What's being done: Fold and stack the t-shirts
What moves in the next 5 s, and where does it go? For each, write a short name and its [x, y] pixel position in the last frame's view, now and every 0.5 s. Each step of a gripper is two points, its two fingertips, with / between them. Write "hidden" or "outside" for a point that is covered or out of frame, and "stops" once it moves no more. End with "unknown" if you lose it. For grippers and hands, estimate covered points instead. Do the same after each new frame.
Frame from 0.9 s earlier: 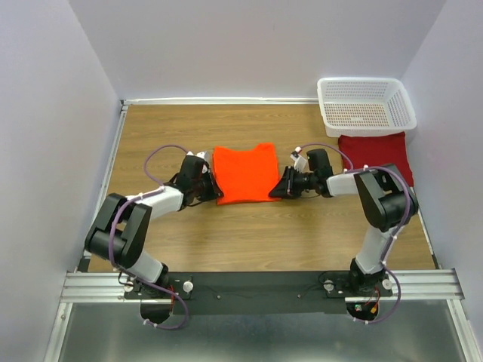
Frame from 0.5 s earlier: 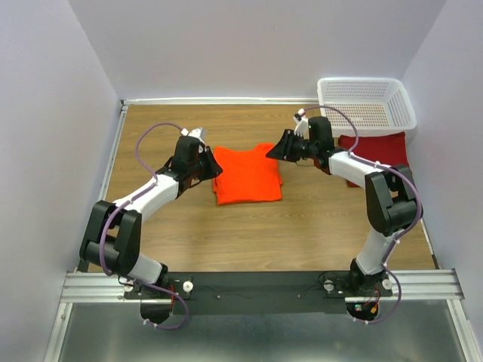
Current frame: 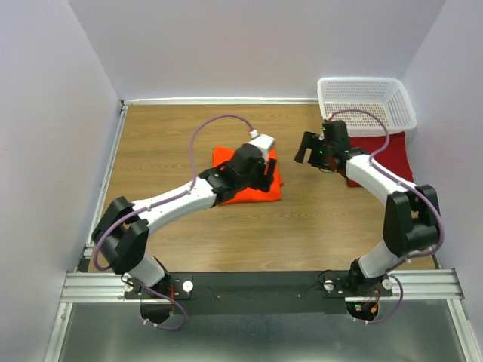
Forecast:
orange t-shirt: [247, 174] [247, 174] [247, 174] [246, 173] [246, 174] [249, 175] [268, 175] [320, 165] [357, 157] [373, 156] [376, 159]
robot's left gripper: [257, 173]/[272, 179] [278, 193]/[290, 204] [274, 198]/[281, 205] [277, 196]/[277, 196] [276, 187]/[276, 187] [279, 188]/[279, 188] [271, 181]/[290, 191] [202, 151]/[226, 153] [191, 155]/[216, 155] stops
robot's right gripper: [296, 159]/[317, 164] [315, 179]/[337, 187] [314, 187]/[335, 195] [309, 189]/[330, 198] [287, 173]/[303, 184] [257, 167]/[269, 176] [274, 177]/[274, 177] [335, 167]/[335, 167] [369, 132]/[369, 132] [396, 143]/[396, 143] [385, 158]/[402, 156]

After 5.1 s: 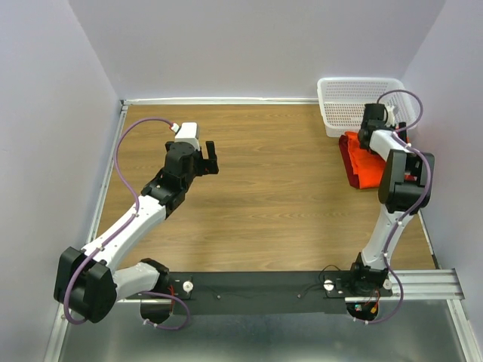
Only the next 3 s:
robot's left gripper: [190, 156]/[215, 156] [189, 156]/[214, 156] [189, 157]/[214, 158] [189, 157]/[214, 158] [190, 158]/[215, 158] [181, 148]/[207, 146] [111, 160]/[138, 143]
robot's right gripper: [389, 153]/[409, 152] [394, 133]/[408, 137] [356, 170]/[358, 171] [351, 147]/[354, 149] [343, 147]/[345, 148] [360, 110]/[377, 120] [426, 136]/[458, 152]

